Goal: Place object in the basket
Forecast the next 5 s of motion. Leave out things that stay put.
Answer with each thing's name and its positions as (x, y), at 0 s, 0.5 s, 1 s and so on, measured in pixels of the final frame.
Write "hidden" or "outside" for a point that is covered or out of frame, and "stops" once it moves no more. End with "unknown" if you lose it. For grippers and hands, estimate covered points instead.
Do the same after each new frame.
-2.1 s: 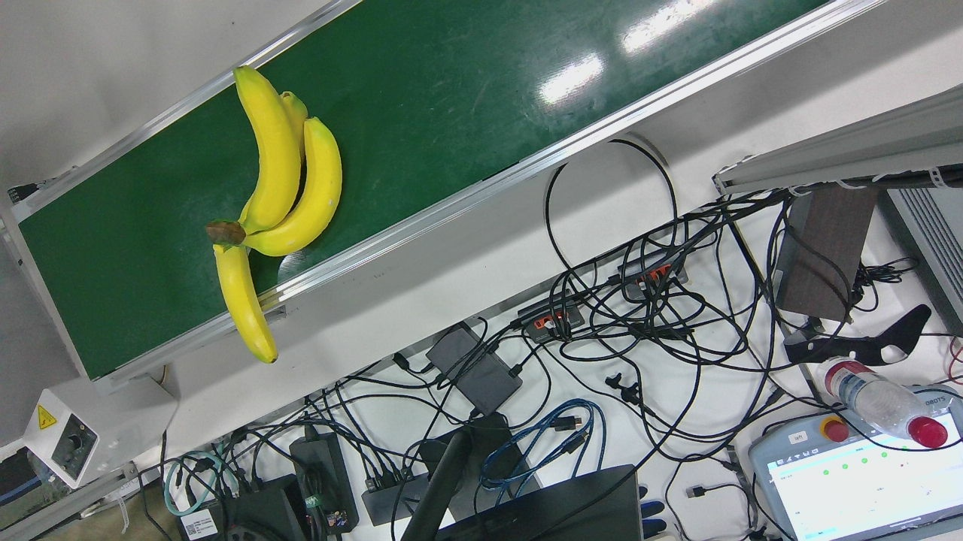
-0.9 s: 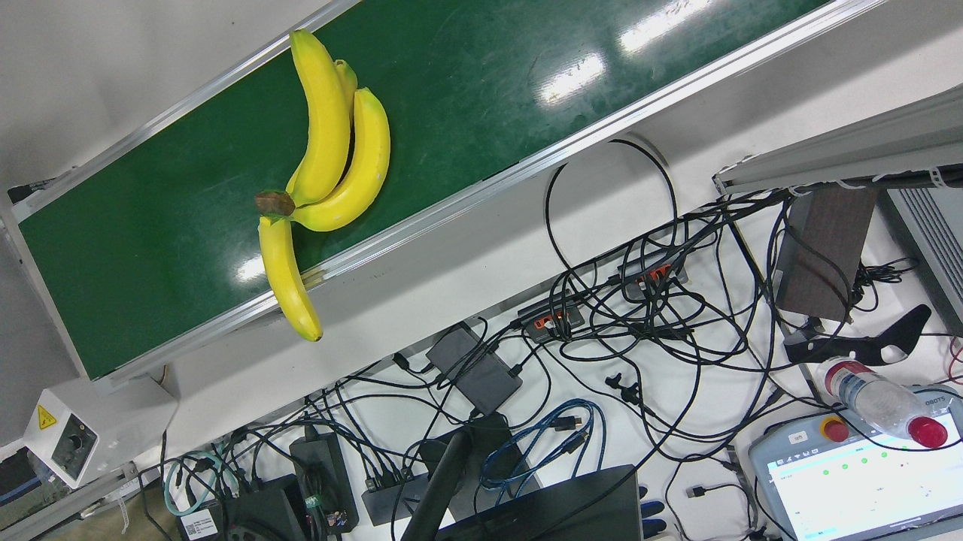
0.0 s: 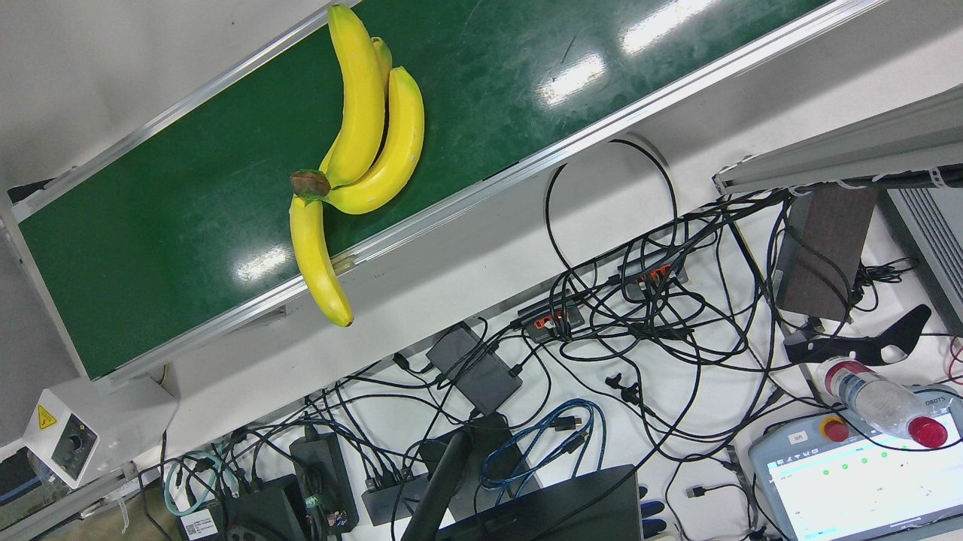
bunch of yellow bananas: (358, 159) (378, 148) (398, 137) (419, 127) (440, 120) (461, 113) (482, 107) (502, 100) (522, 94) (542, 87) (561, 81)

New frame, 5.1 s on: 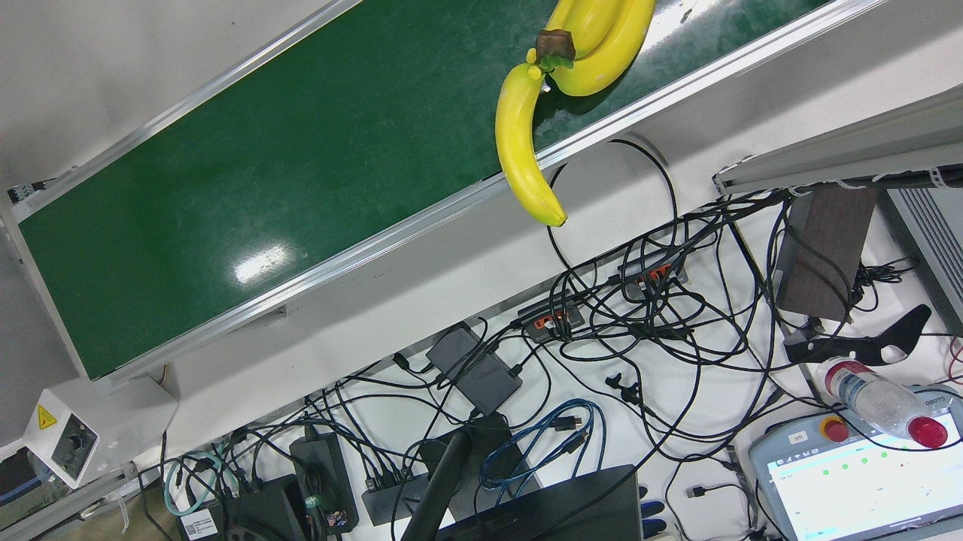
bunch of yellow bananas: (566, 80) (583, 78) (600, 77) (617, 75) (636, 72) (654, 68) (673, 66) (691, 65) (711, 63) (737, 58) (767, 51)

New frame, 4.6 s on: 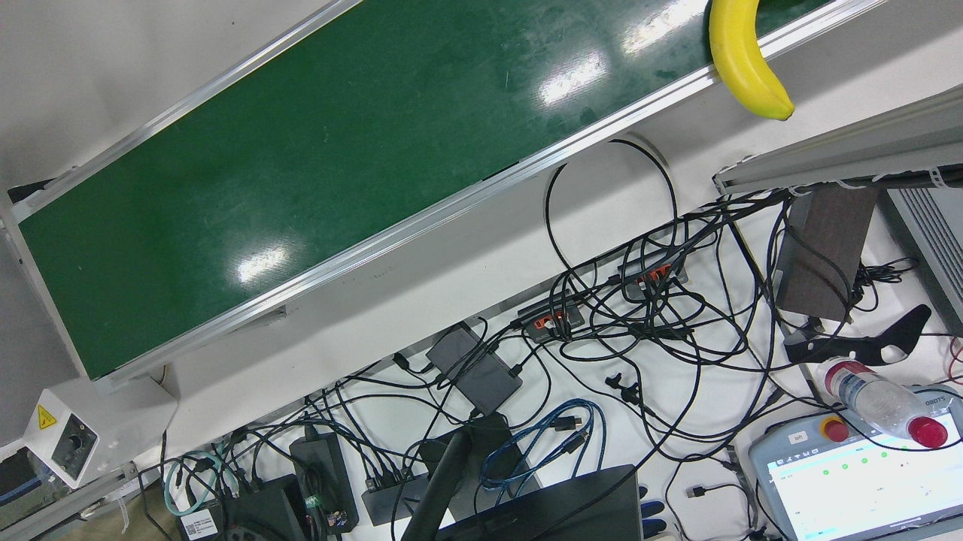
bunch of yellow bananas: (743, 57) (774, 49) (805, 42) (834, 36) (866, 28) (898, 21) (921, 15) (937, 10) hidden hidden hidden

